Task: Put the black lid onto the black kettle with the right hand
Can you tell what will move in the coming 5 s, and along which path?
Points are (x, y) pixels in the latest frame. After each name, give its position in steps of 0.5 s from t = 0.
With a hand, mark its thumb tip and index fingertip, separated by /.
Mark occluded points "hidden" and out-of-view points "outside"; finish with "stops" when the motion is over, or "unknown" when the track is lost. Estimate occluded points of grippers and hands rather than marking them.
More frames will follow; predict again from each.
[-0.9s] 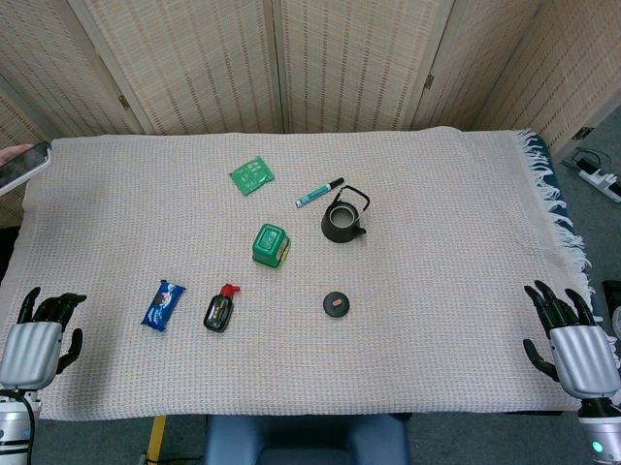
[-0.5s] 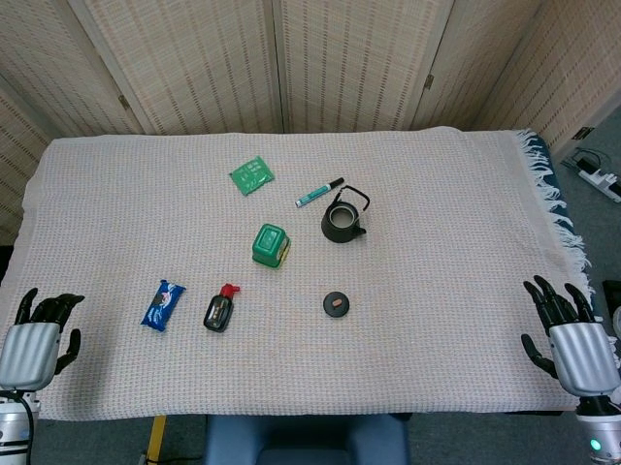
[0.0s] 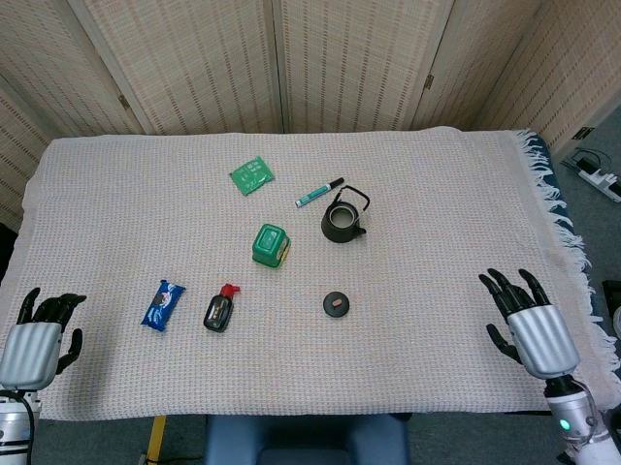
black round lid: (336, 304) (336, 304) (336, 304) (336, 304) (336, 304) (336, 304) (339, 303) (346, 257) (352, 220) (345, 216) (342, 215)
left robot hand: (79, 329)/(86, 296) (77, 331)/(84, 298) (71, 333)/(79, 300) (68, 334)/(75, 301) (66, 335)/(74, 302) (65, 335)/(72, 302) (63, 336)/(71, 303) (64, 336)/(72, 303) (63, 335)/(70, 302) stops
right robot hand: (488, 325)/(479, 275) (407, 318)/(381, 277) (357, 320)/(327, 282) (343, 316)/(316, 285) (338, 311)/(319, 292) (337, 309)/(321, 295) (339, 307)/(322, 294) (345, 261)/(331, 244) (351, 224)/(342, 212) (343, 220)/(330, 203) (340, 218)/(327, 198)

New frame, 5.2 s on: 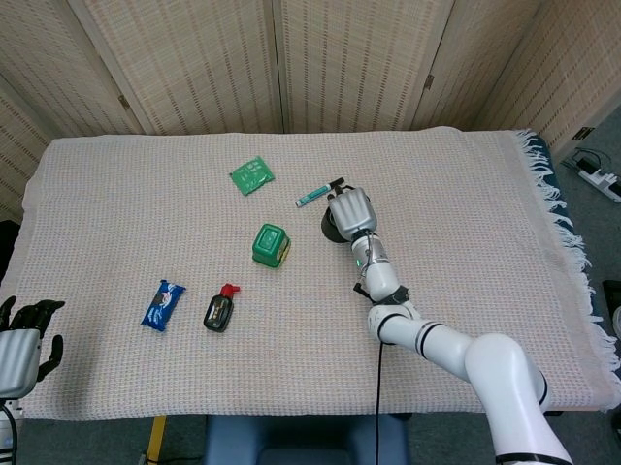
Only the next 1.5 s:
right robot hand: (341, 218)/(329, 198) (342, 222)/(328, 199) (346, 232)/(333, 214) (348, 238)/(337, 223)

